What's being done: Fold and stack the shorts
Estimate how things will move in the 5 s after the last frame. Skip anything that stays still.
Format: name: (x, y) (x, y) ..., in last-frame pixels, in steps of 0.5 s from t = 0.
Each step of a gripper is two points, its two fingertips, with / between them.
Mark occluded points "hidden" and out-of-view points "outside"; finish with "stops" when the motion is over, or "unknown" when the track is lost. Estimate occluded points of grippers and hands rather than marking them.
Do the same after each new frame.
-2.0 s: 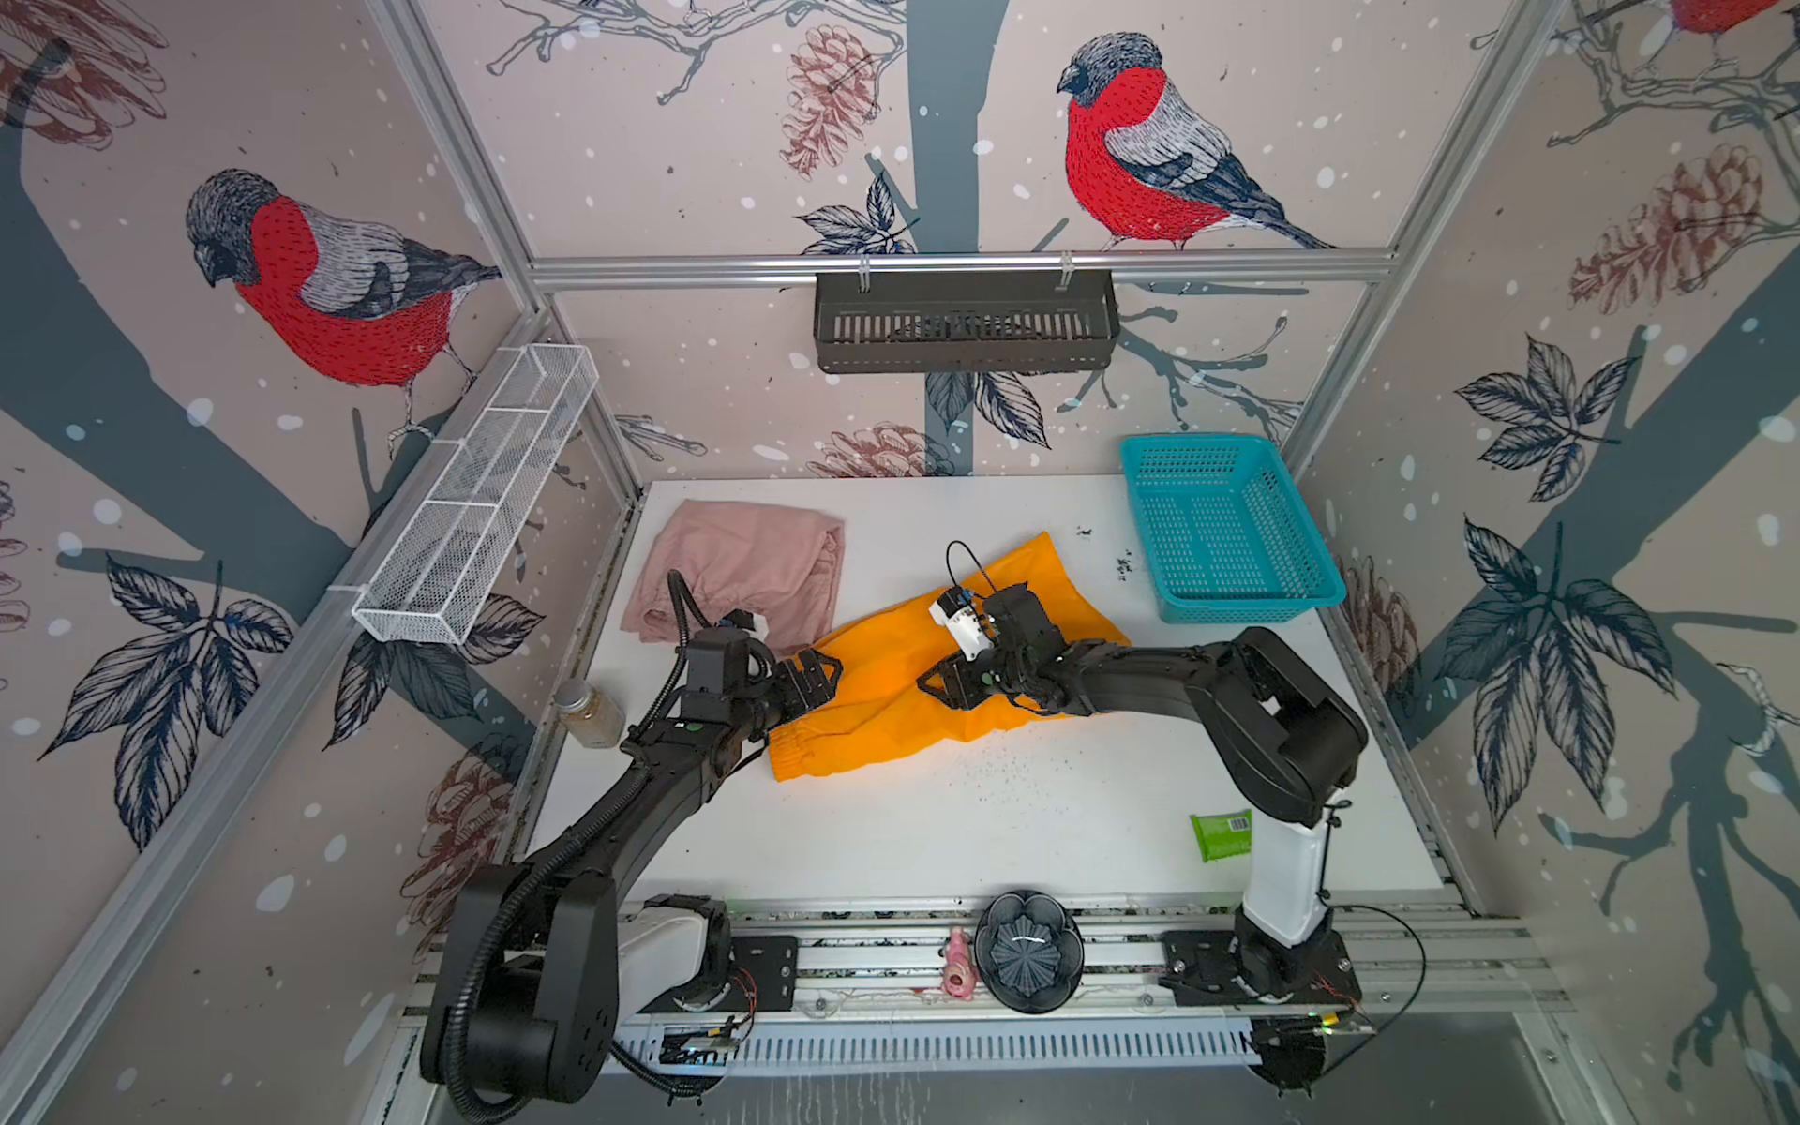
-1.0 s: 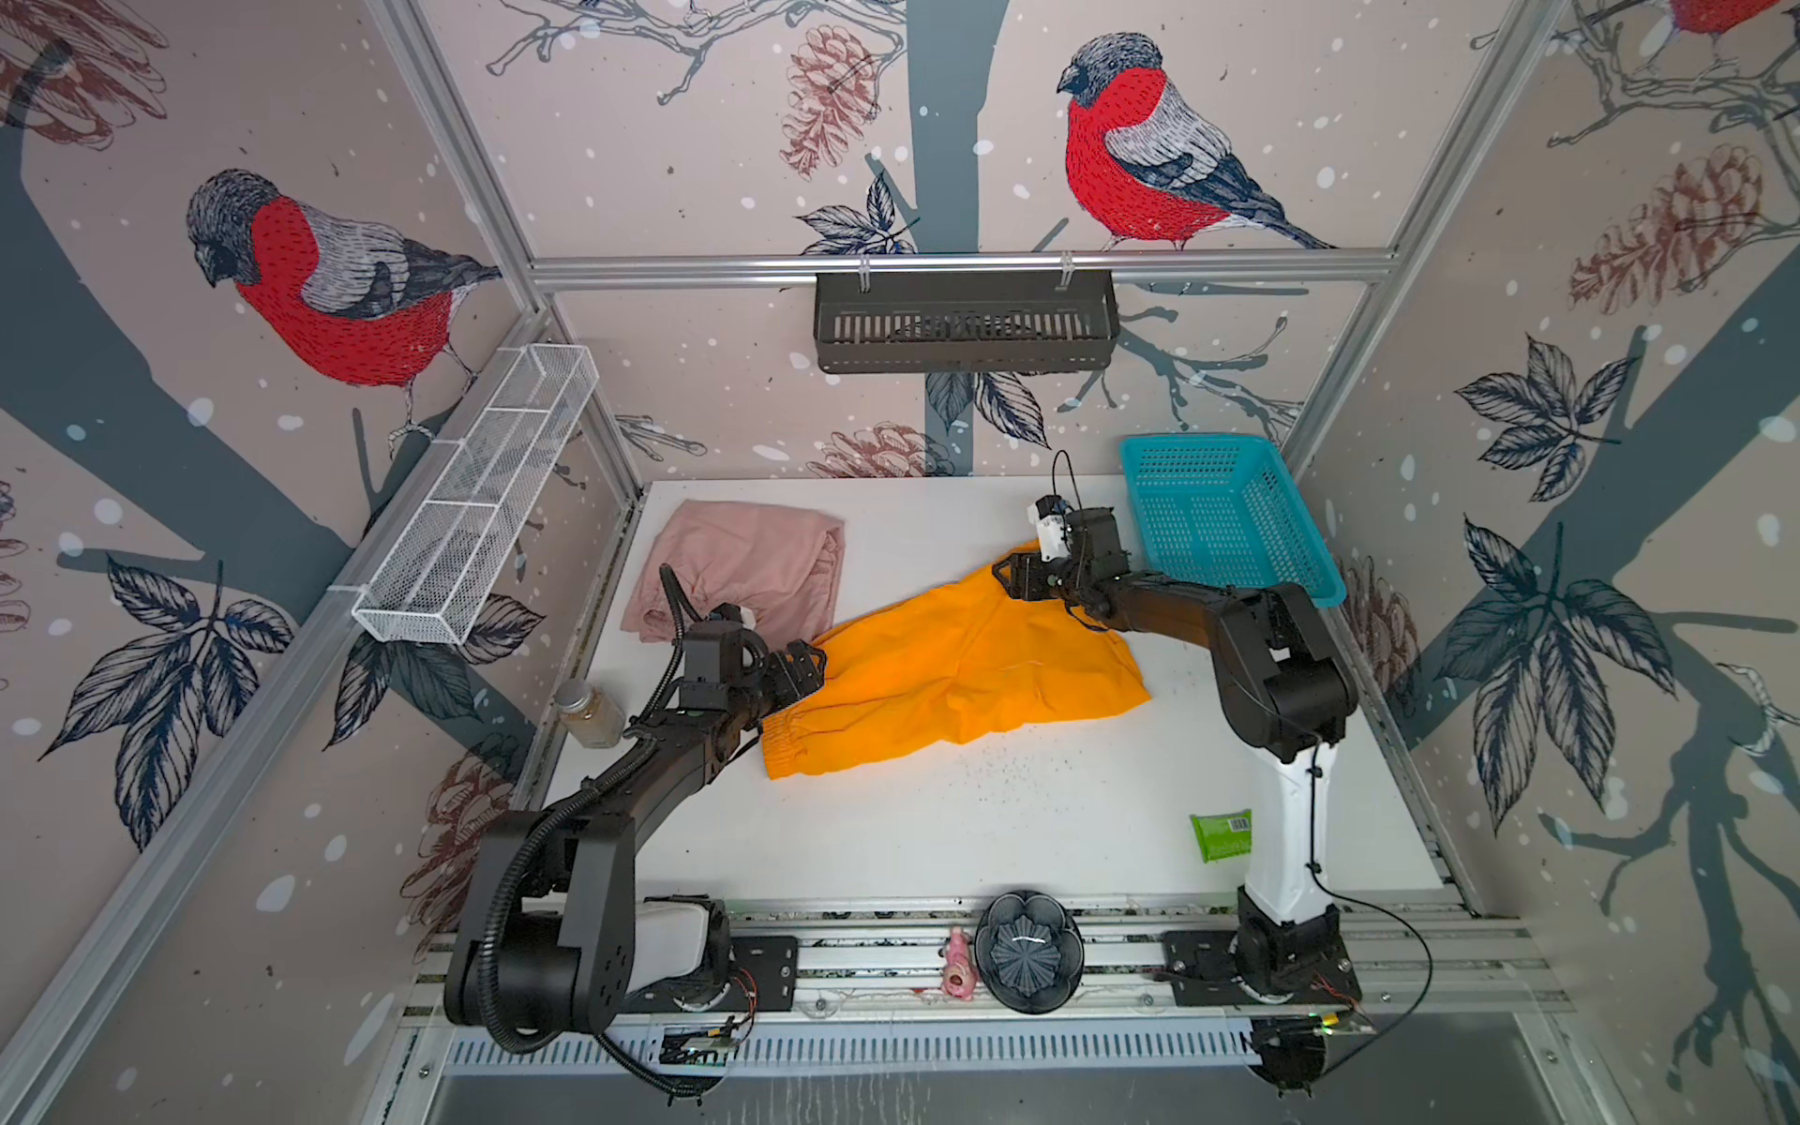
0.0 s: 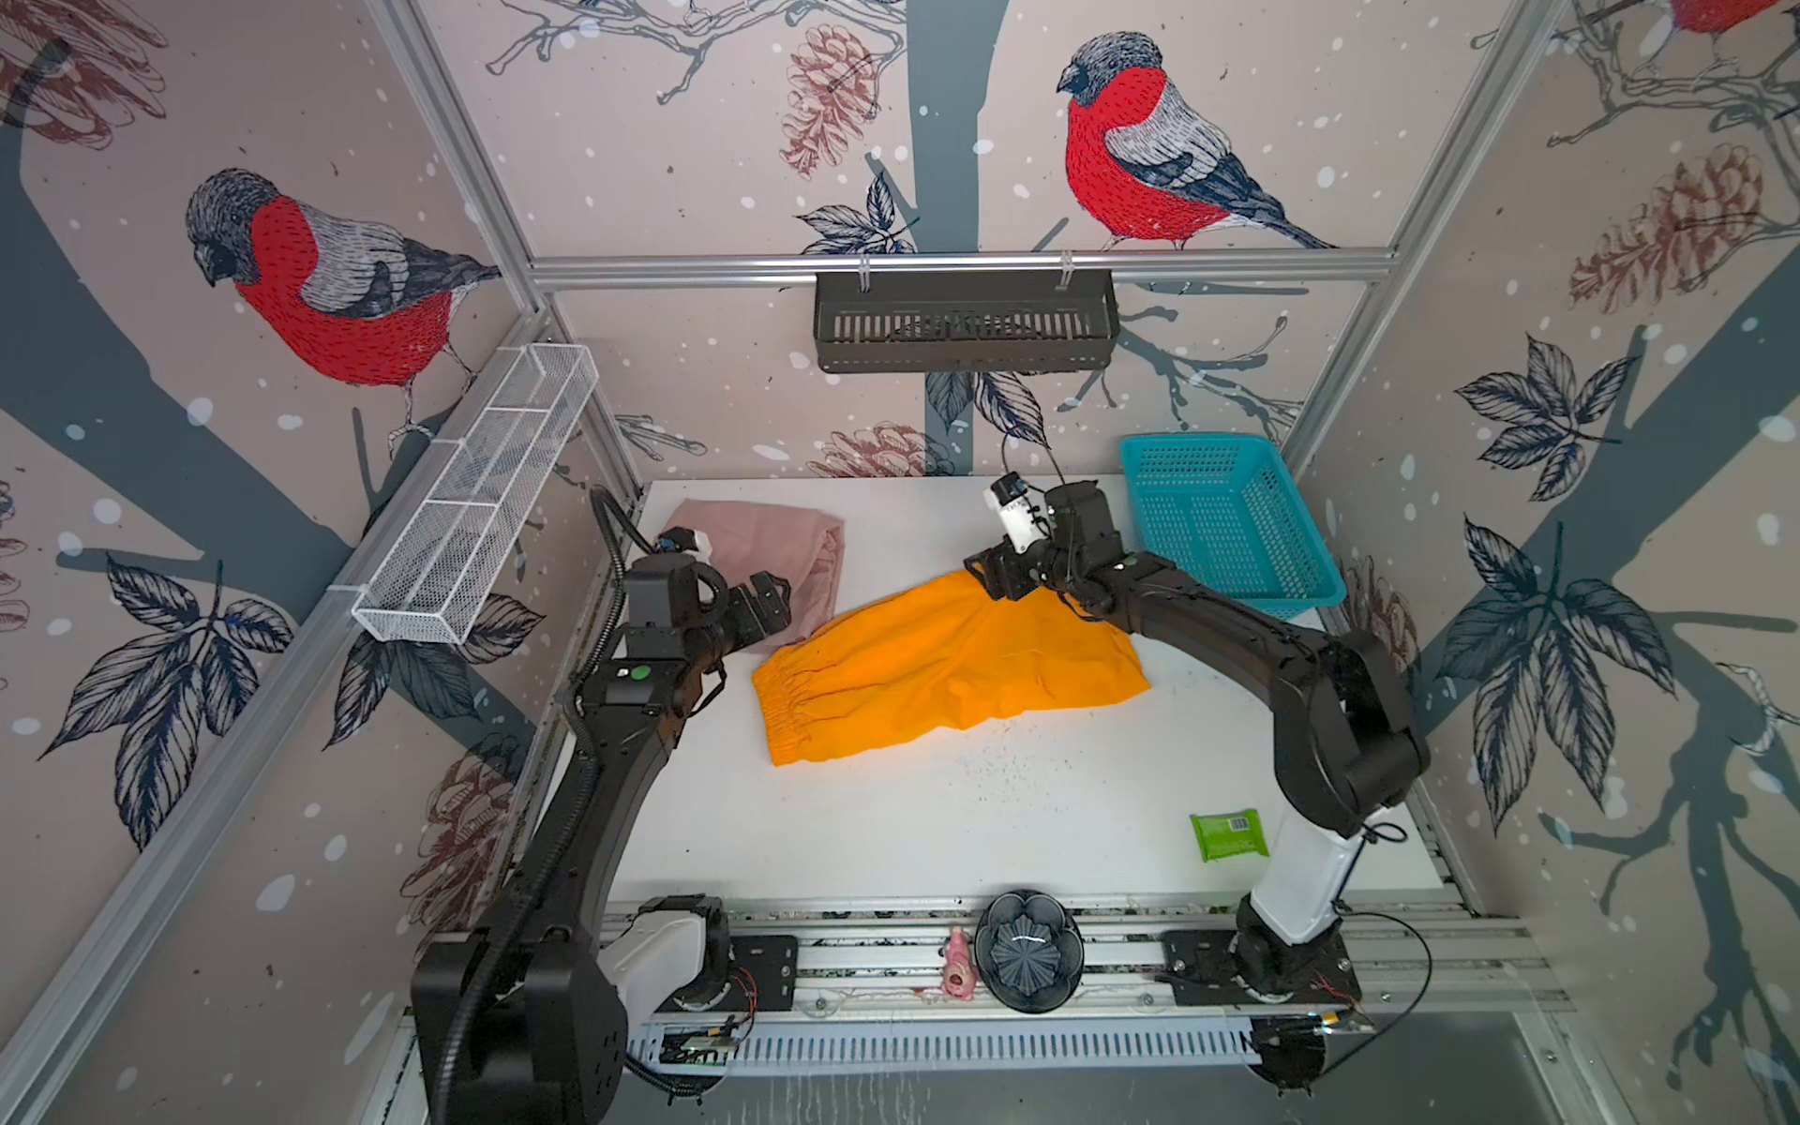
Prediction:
orange shorts: (956, 661) (956, 661) (956, 661) (956, 661) (961, 656) (969, 650) (977, 645) (972, 649) (959, 661) (916, 666) (869, 664)
left gripper: (785, 579)/(787, 622) (716, 556)/(724, 595) (710, 564)/(718, 603) (709, 571)/(717, 610) (716, 586)/(722, 623) (757, 621)/(749, 666) (799, 657)/(776, 711) (821, 673)/(789, 725) (808, 675)/(795, 699) (773, 634)/(769, 654) (742, 588)/(740, 608)
right gripper: (965, 562)/(993, 593) (851, 713)/(893, 741) (824, 723)/(862, 733) (811, 721)/(848, 724) (817, 727)/(851, 732) (816, 720)/(844, 734) (813, 711)/(834, 734) (811, 722)/(832, 754) (833, 744)/(866, 773) (883, 739)/(915, 767) (842, 744)/(878, 776)

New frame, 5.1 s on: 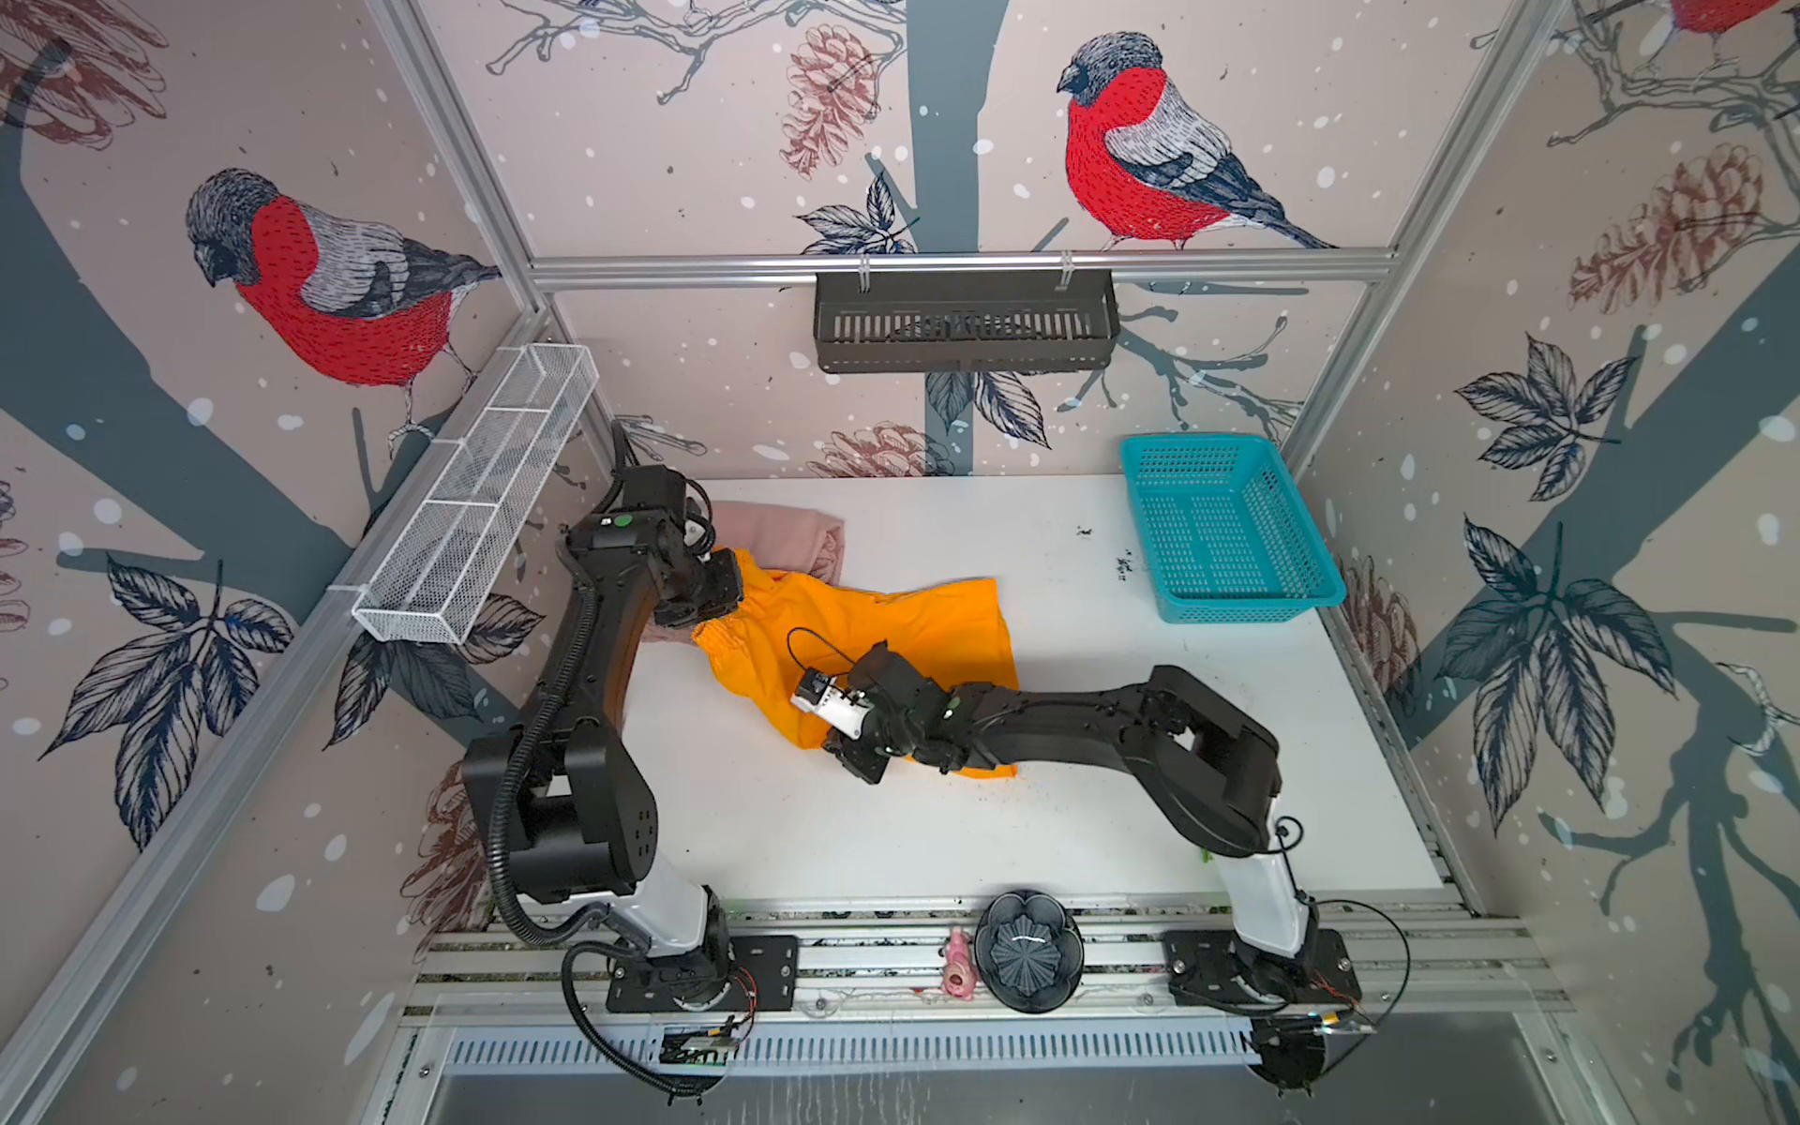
orange shorts: (861, 664) (858, 664) (858, 659) (855, 650) (847, 647) (857, 652) (885, 666) (906, 686) (916, 701) (920, 706) (931, 697)
left gripper: (737, 579)/(734, 599) (746, 577)/(743, 597) (748, 566)/(745, 589) (746, 555)/(743, 577) (740, 544)/(737, 566) (768, 548)/(763, 571) (839, 556)/(834, 577) (908, 583)/(901, 605) (966, 623)/(957, 652) (1004, 568)/(998, 619) (952, 660)/(942, 701)
right gripper: (830, 745)/(866, 779) (825, 637)/(851, 675) (829, 613)/(854, 647) (827, 697)/(860, 733) (793, 732)/(827, 761) (882, 724)/(924, 767) (930, 758)/(964, 803) (941, 782)/(974, 827) (937, 787)/(974, 827) (959, 757)/(1010, 802) (964, 656)/(1005, 696)

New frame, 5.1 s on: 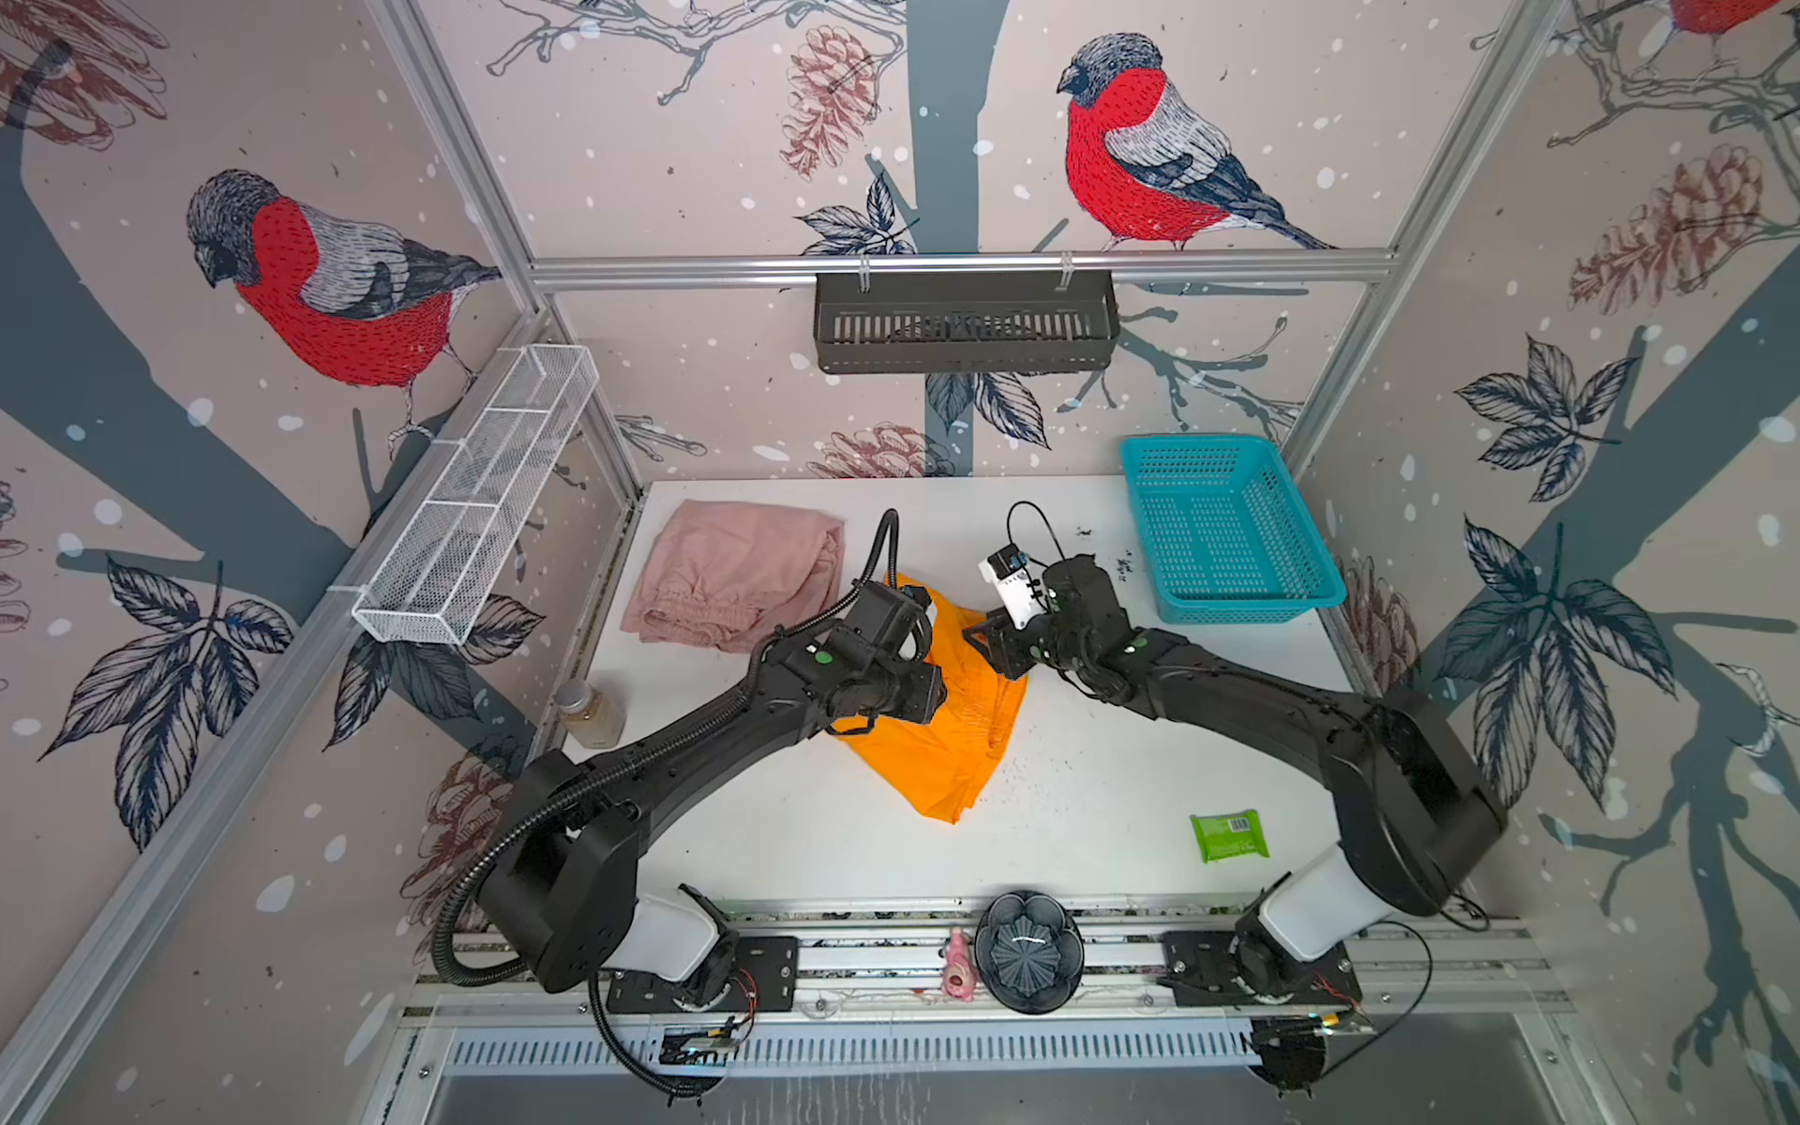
orange shorts: (934, 695) (934, 692) (934, 692) (952, 695) (951, 695) (979, 697) stops
left gripper: (942, 678)/(931, 717) (993, 723)/(973, 757) (996, 768)/(979, 804) (935, 697)/(930, 744) (864, 706)/(863, 744) (889, 669)/(886, 699) (891, 662)/(886, 688) (874, 656)/(870, 684) (878, 615)/(880, 650) (808, 530)/(813, 567) (788, 541)/(794, 575)
right gripper: (965, 636)/(1004, 675) (998, 652)/(1027, 686) (1010, 650)/(1035, 675) (966, 603)/(997, 633) (949, 614)/(980, 640) (1001, 626)/(1029, 657) (980, 599)/(1008, 625) (1007, 598)/(1031, 623) (1027, 574)/(1054, 609) (969, 636)/(1004, 668) (951, 677)/(988, 706)

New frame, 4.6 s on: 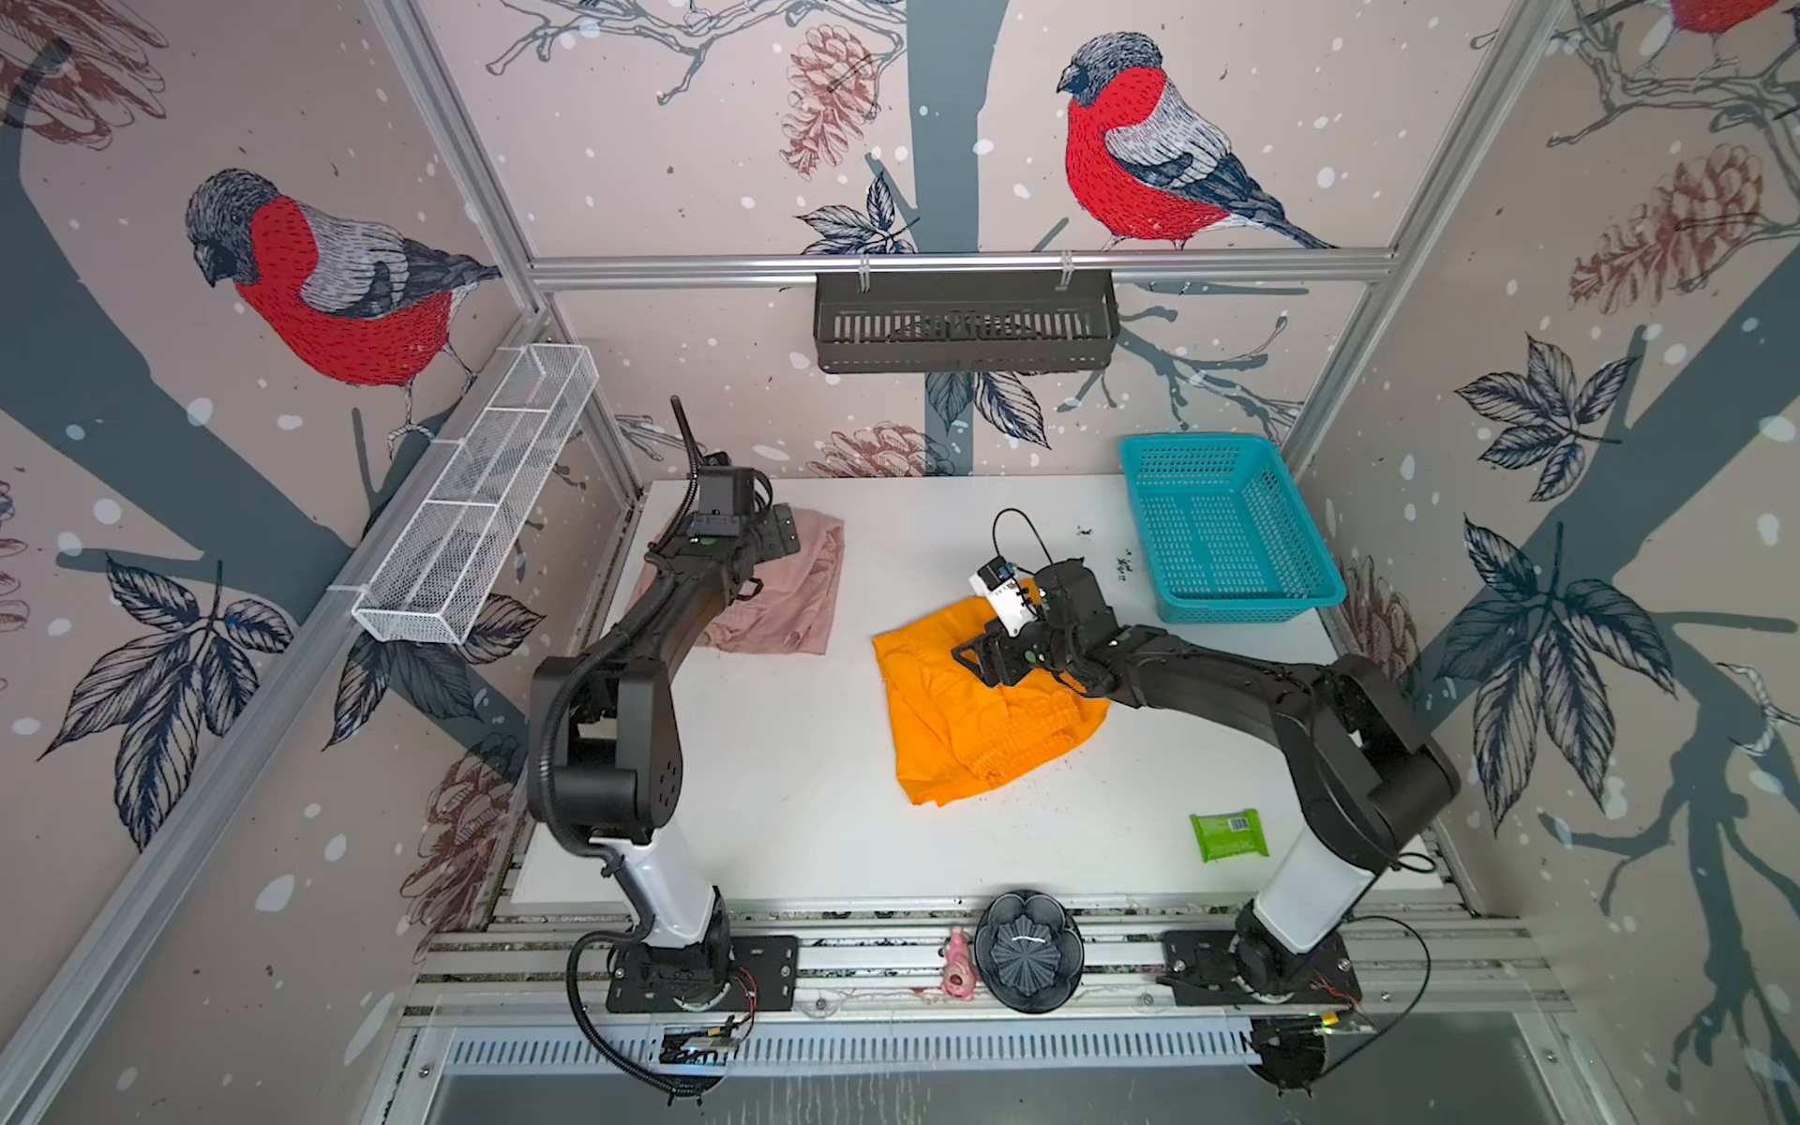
orange shorts: (987, 692) (987, 692) (1000, 684) (1010, 681) (1012, 680) (1012, 679) (1012, 678) (1011, 680) (974, 674) (887, 656) (799, 638)
pink folded shorts: (737, 574) (737, 574) (763, 615) (791, 656) stops
left gripper: (790, 512)/(796, 548) (787, 548)/(793, 582) (794, 587)/(802, 620) (800, 611)/(811, 642) (844, 624)/(852, 654) (897, 634)/(901, 663) (951, 644)/(951, 672) (947, 637)/(945, 663) (913, 622)/(910, 647) (832, 593)/(829, 619) (751, 565)/(748, 591)
right gripper: (953, 652)/(990, 683) (951, 683)/(987, 712) (962, 663)/(996, 692) (967, 645)/(1000, 676) (994, 643)/(1025, 671) (1027, 645)/(1056, 670) (1060, 647)/(1086, 669) (1067, 656)/(1091, 678) (1037, 654)/(1060, 678) (952, 638)/(976, 665) (866, 622)/(892, 652)

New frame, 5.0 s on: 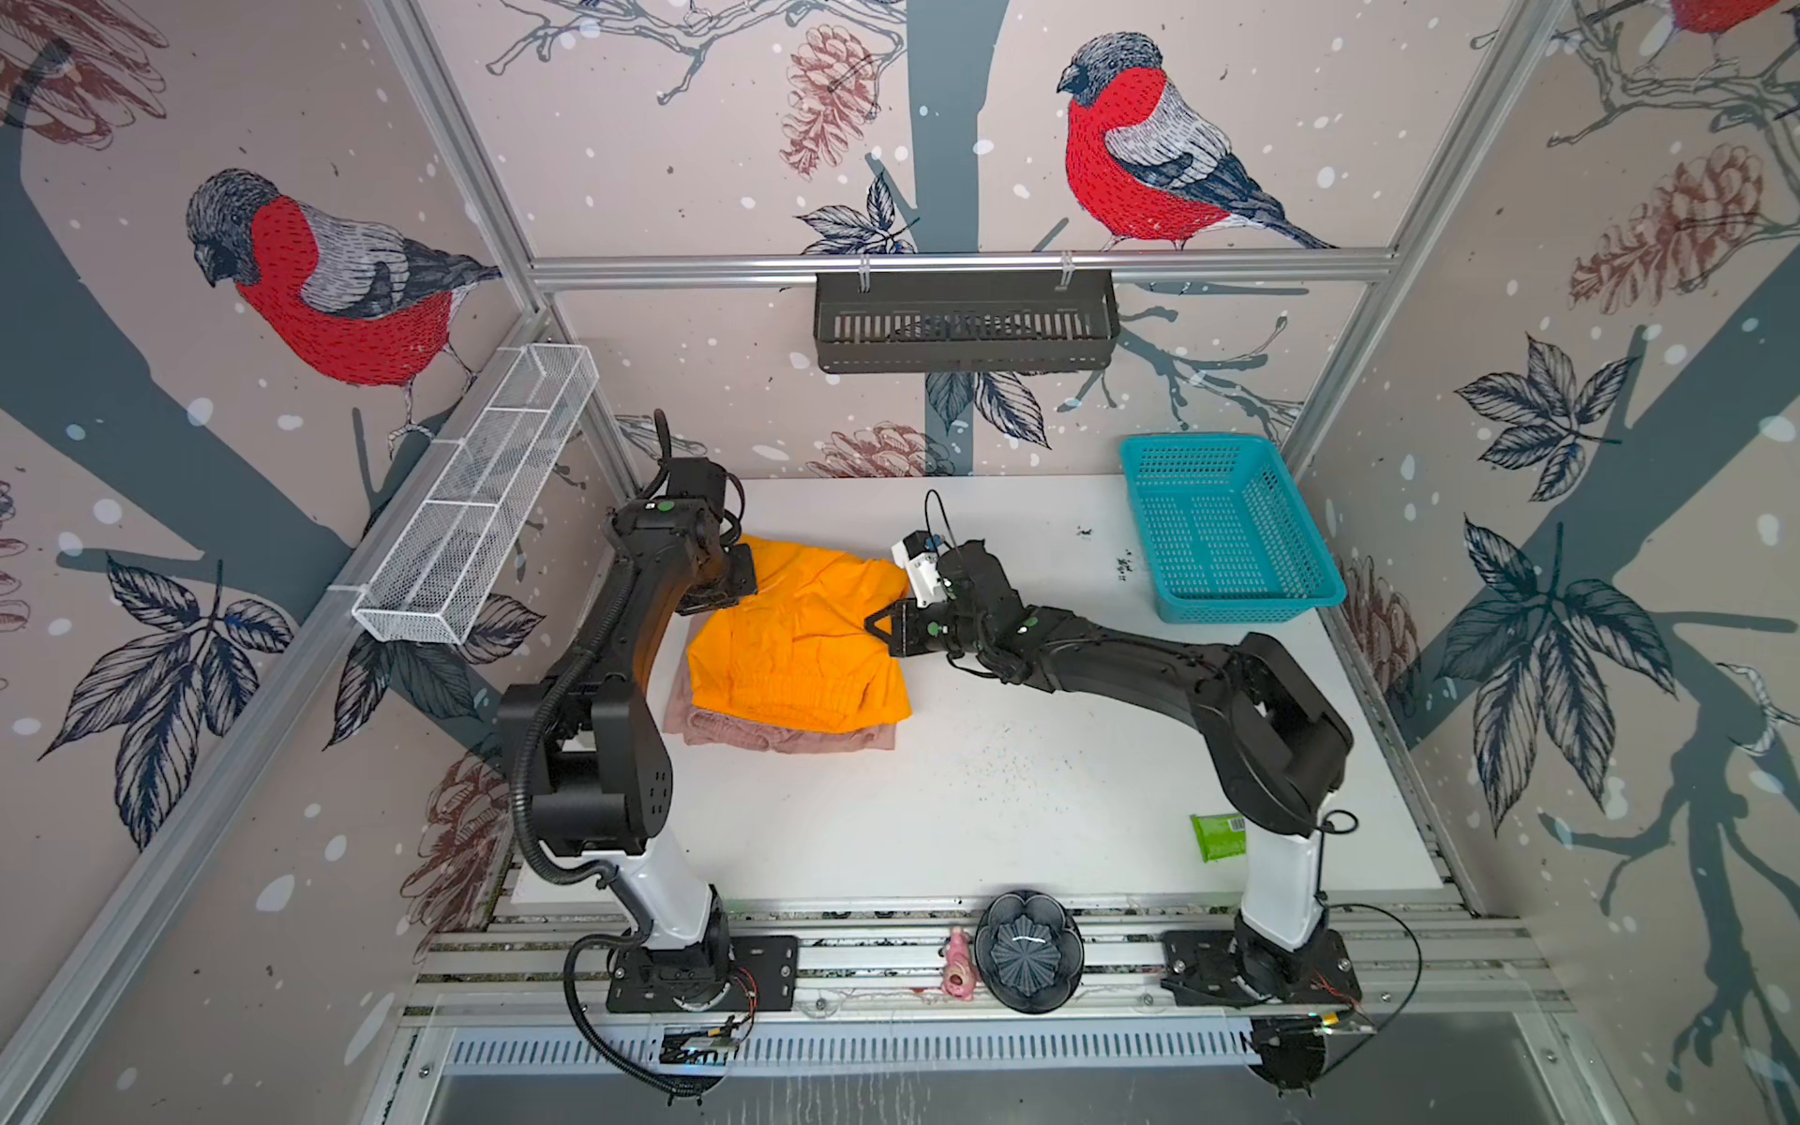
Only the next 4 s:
orange shorts: (799, 638) (785, 658) (785, 658) (796, 656) (774, 631) (727, 578) (714, 565) stops
pink folded shorts: (787, 667) (787, 667) (787, 667) (795, 667) (776, 640) (727, 589) (714, 577) stops
left gripper: (751, 565)/(748, 591) (737, 585)/(734, 610) (765, 537)/(771, 579) (819, 615)/(829, 657) (812, 605)/(821, 641) (776, 558)/(781, 589) (761, 565)/(771, 602) (744, 596)/(764, 637) (749, 622)/(769, 662)
right gripper: (866, 622)/(892, 652) (847, 647)/(875, 672) (886, 605)/(914, 644) (954, 630)/(984, 672) (979, 631)/(1010, 673) (1001, 612)/(1028, 655) (1051, 591)/(1068, 637) (1124, 599)/(1122, 648) (1169, 627)/(1156, 673)

